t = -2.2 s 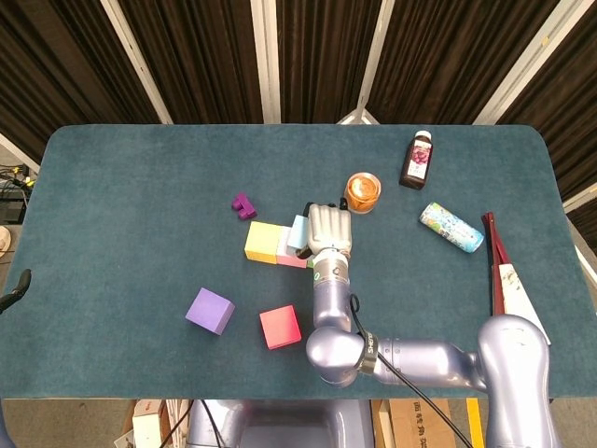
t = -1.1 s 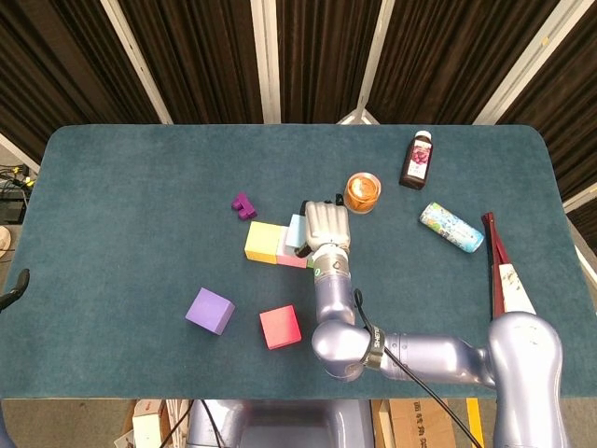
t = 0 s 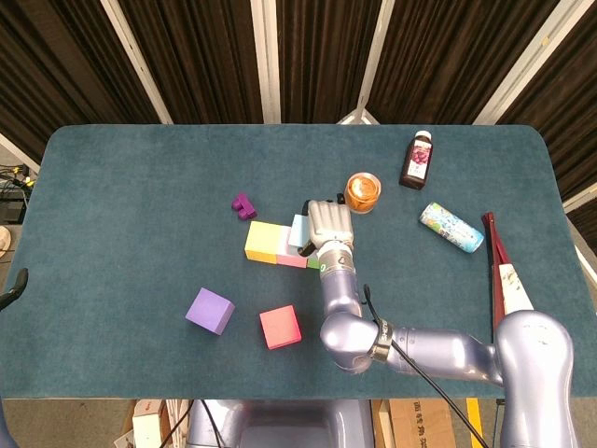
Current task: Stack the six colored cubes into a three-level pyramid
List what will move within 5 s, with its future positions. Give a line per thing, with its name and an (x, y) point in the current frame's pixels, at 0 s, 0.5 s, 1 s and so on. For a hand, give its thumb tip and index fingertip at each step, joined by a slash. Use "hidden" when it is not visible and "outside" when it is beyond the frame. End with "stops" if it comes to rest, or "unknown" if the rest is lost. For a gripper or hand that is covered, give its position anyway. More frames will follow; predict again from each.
left robot hand: (24, 270)/(0, 213) (24, 270)/(0, 213) (25, 270)/(0, 213) (25, 270)/(0, 213) (25, 270)/(0, 213) (26, 270)/(0, 213) (26, 270)/(0, 213) (27, 270)/(0, 213) (30, 270)/(0, 213) (51, 284)/(20, 225) (103, 302)/(105, 237)
right robot hand: (299, 251)/(304, 210) (300, 249)/(306, 208) (301, 250)/(307, 209) (301, 250)/(307, 209) (302, 251)/(308, 210) (301, 250)/(307, 209) (303, 253)/(306, 208) (304, 257)/(307, 203) (308, 259)/(311, 191) (444, 273)/(472, 200) (504, 308)/(534, 238)

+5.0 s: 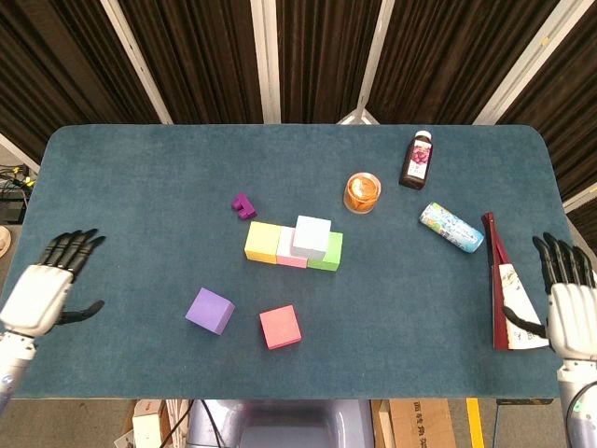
purple cube: (210, 311) (210, 311) (210, 311) (210, 311) (210, 311) (210, 311) (210, 308) (208, 301) (216, 262) (239, 231) (261, 230)
left robot hand: (103, 302)/(105, 237) (151, 315)/(177, 257) (184, 323)/(218, 272) (198, 327)/(232, 283) (198, 325)/(231, 285) (198, 324)/(228, 287) (198, 319)/(223, 288) (195, 313)/(219, 280) (203, 275)/(225, 237) (230, 245)/(248, 204) (253, 244)/(270, 202)
right robot hand: (504, 308)/(534, 238) (500, 329)/(529, 262) (502, 329)/(533, 264) (506, 328)/(539, 264) (509, 328)/(545, 265) (508, 329)/(544, 266) (509, 329)/(547, 267) (512, 329)/(551, 267) stops

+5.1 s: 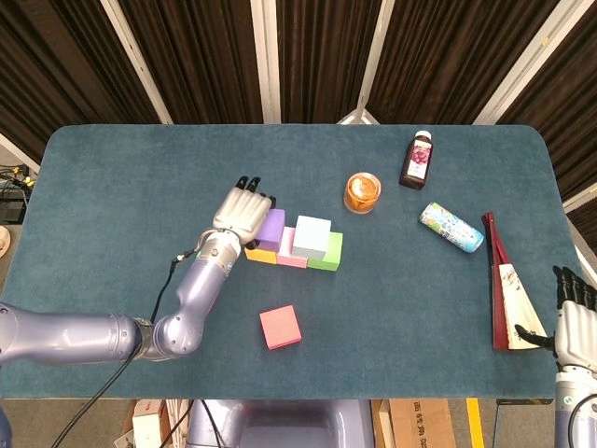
purple cube: (265, 230) (268, 229) (273, 231) stops
left robot hand: (257, 244)/(274, 202) (260, 243)/(277, 201) (266, 245)/(283, 204) (269, 246)/(286, 205) (270, 247)/(287, 206) (271, 248)/(288, 207) (271, 250)/(287, 208) (266, 249)/(284, 206) (265, 249)/(283, 206) (267, 248)/(284, 206) (270, 248)/(285, 207)
right robot hand: (516, 326)/(554, 267) (519, 326)/(558, 267) (520, 326)/(560, 267) (523, 325)/(564, 267) stops

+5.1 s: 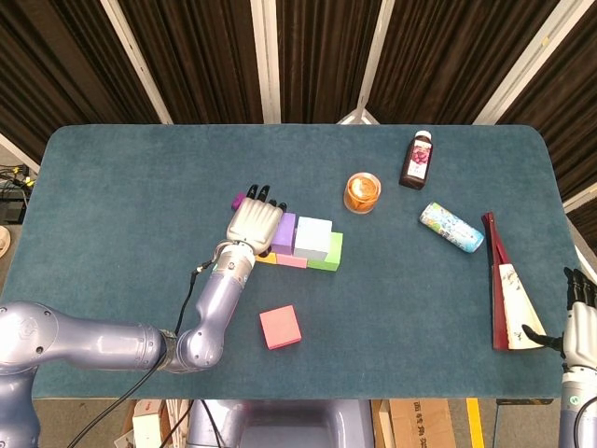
left robot hand: (271, 248)/(285, 207) (269, 251)/(287, 204) (271, 248)/(292, 192) (257, 233)/(278, 168) (207, 246)/(224, 176) (155, 282)/(161, 213) (103, 302)/(92, 240) (80, 304)/(63, 244) (65, 302)/(44, 243) (63, 298)/(41, 239) (62, 295)/(36, 236)
right robot hand: (522, 325)/(565, 269) (523, 325)/(566, 269) (521, 325)/(563, 268) (506, 328)/(537, 268) (469, 330)/(484, 271) (426, 325)/(430, 268) (399, 313)/(402, 256) (379, 310)/(380, 252) (360, 308)/(359, 250) (344, 307)/(343, 250) (333, 306)/(330, 247)

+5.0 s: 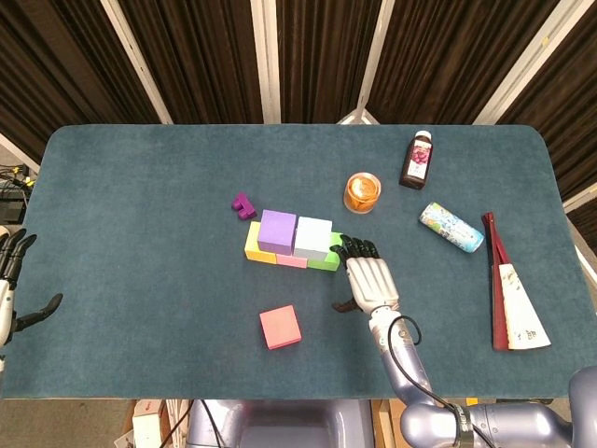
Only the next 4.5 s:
left robot hand: (62, 295)/(36, 236) (62, 294)/(36, 235) (61, 294)/(35, 235) (60, 293)/(33, 234) (56, 289)/(27, 230) (53, 285)/(21, 226) (51, 283)/(17, 225) (49, 283)/(14, 224) (48, 282)/(12, 223) (47, 280)/(9, 222)
right robot hand: (333, 306)/(330, 247) (327, 302)/(326, 245) (330, 301)/(329, 245) (345, 300)/(345, 242) (360, 325)/(355, 266) (351, 358)/(337, 299) (328, 367)/(309, 305) (311, 359)/(291, 294) (301, 353)/(280, 294) (295, 350)/(274, 299)

